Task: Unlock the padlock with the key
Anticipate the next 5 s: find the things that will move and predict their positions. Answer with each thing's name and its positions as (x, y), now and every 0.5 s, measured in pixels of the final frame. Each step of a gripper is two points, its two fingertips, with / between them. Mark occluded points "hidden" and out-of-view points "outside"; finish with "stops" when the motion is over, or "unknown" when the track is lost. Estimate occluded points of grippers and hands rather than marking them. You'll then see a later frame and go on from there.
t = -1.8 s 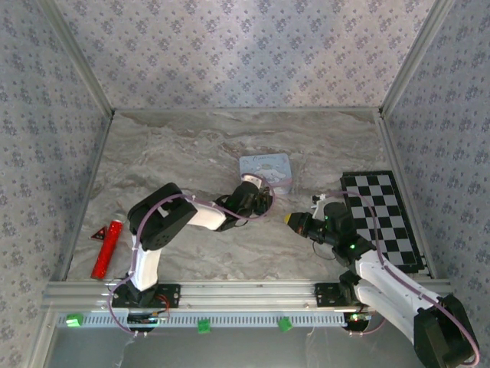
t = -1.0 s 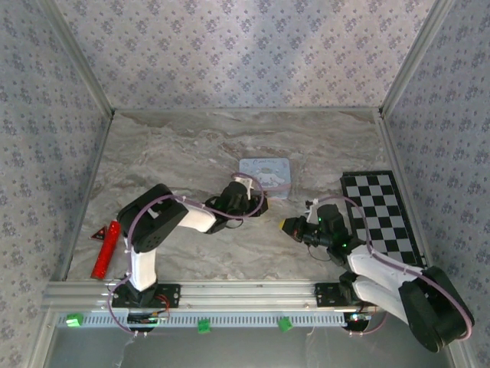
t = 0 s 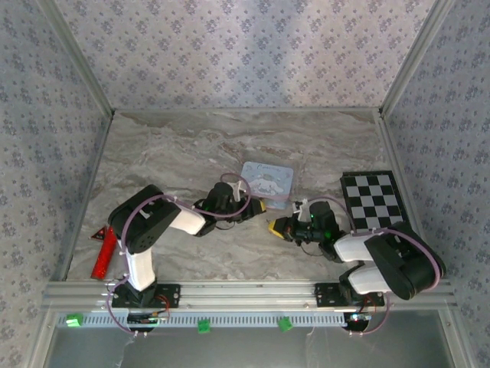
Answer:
robot's right gripper: (270, 226)/(270, 227) (265, 223)/(265, 223) (265, 220)/(265, 220) (266, 217)/(266, 218) (265, 216)/(265, 216) (265, 215)/(265, 215) (265, 214)/(265, 214) (265, 214)/(265, 214) (266, 214)/(266, 214) (268, 215)/(269, 215) (271, 214)/(271, 214)

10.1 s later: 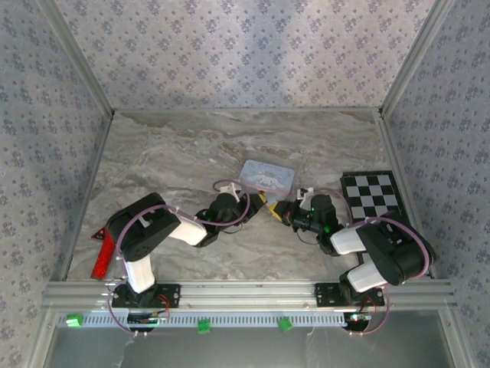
light blue tin box: (266, 182) (266, 182) (266, 182) (266, 183) (265, 186) (265, 189) (261, 195) stops
small black padlock: (262, 199) (262, 198) (263, 197) (263, 198) (263, 199) (263, 201) (260, 213) (256, 215) stops
small silver key on ring: (269, 205) (269, 205) (270, 204) (270, 205) (270, 207) (270, 209) (265, 224) (259, 227) (257, 223) stops
robot's left gripper: (264, 201)/(265, 200) (265, 200)/(266, 199) (267, 201)/(268, 199) (266, 199)/(266, 198) (266, 201)/(267, 199) (267, 203)/(268, 201) (261, 216)/(263, 215) (256, 218)/(258, 217) stops
robot's right gripper: (271, 207)/(271, 207) (271, 205)/(271, 205) (275, 201)/(275, 201) (272, 200)/(273, 200) (269, 202)/(269, 202) (272, 203)/(278, 211) (274, 210)/(285, 207) (265, 236)/(276, 223) (259, 237)/(268, 226) (257, 232)/(264, 224) (257, 225)/(262, 220)

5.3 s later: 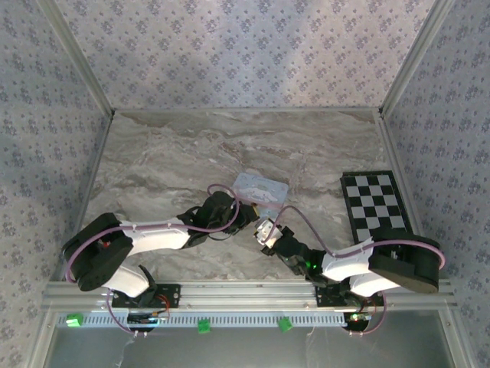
light blue tin box: (260, 197) (260, 196) (261, 194) (262, 191) (263, 189) (266, 185) (274, 179) (279, 177) (281, 177) stops
small black padlock: (255, 212) (256, 211) (257, 211) (259, 215) (261, 218) (267, 213) (284, 205) (288, 203) stops
small silver key on ring: (257, 223) (258, 221) (260, 220) (261, 224) (262, 227) (267, 223) (283, 215) (286, 212) stops
robot's left gripper: (256, 216)/(257, 214) (256, 215)/(258, 213) (256, 213)/(258, 212) (259, 216)/(261, 215) (250, 213)/(257, 209) (237, 196)/(248, 195) (235, 189)/(247, 188) (247, 188)/(257, 186) (251, 186)/(260, 183) stops
robot's right gripper: (258, 225)/(262, 221) (260, 223)/(261, 221) (260, 221)/(260, 221) (262, 225)/(262, 225) (262, 229)/(262, 229) (266, 225)/(266, 225) (285, 213)/(285, 214) (287, 215)/(290, 216) (294, 208)/(303, 213) (292, 206)/(300, 211) (287, 201)/(295, 205)

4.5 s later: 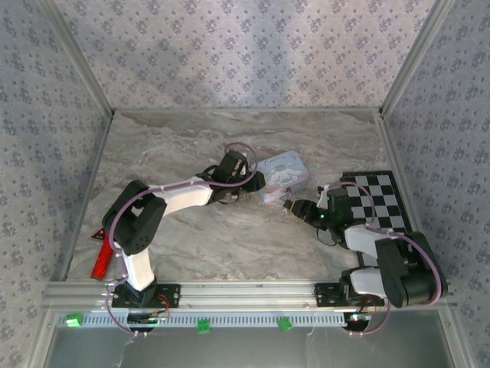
small black padlock: (288, 202) (288, 201) (285, 200) (281, 200) (283, 200) (289, 198) (297, 198) (310, 213) (315, 231) (319, 238) (321, 239)
small silver key on ring: (286, 212) (284, 210) (281, 208) (278, 207) (284, 207) (292, 206) (301, 206) (316, 218) (323, 228) (327, 232) (329, 233)
robot's left gripper: (253, 184)/(263, 181) (253, 185)/(264, 182) (254, 184)/(264, 181) (253, 183)/(263, 180) (253, 183)/(263, 180) (252, 184)/(261, 180) (243, 184)/(255, 180) (196, 206)/(215, 203) (174, 216)/(195, 215) (171, 216)/(192, 215) (170, 217)/(191, 216)
robot's right gripper: (292, 206)/(300, 211) (287, 201)/(295, 205) (282, 197)/(288, 199) (283, 197)/(284, 198) (287, 198)/(288, 198) (292, 195)/(292, 195) (303, 194)/(303, 194) (316, 210)/(316, 210) (322, 229)/(322, 229) (323, 236)/(323, 236) (326, 236)/(327, 238)

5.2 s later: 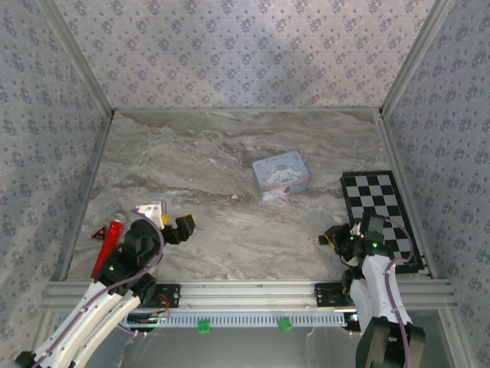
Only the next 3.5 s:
robot's left gripper: (169, 216)/(191, 215) (168, 214)/(190, 213) (149, 191)/(177, 191) (138, 186)/(167, 185) (136, 185)/(164, 183) (140, 181)/(166, 180) (139, 178)/(165, 176) (139, 178)/(165, 176)
robot's right gripper: (326, 234)/(329, 240) (327, 227)/(334, 238) (342, 183)/(356, 190) (337, 173)/(359, 176) (339, 177)/(362, 181) (332, 177)/(356, 179) stops

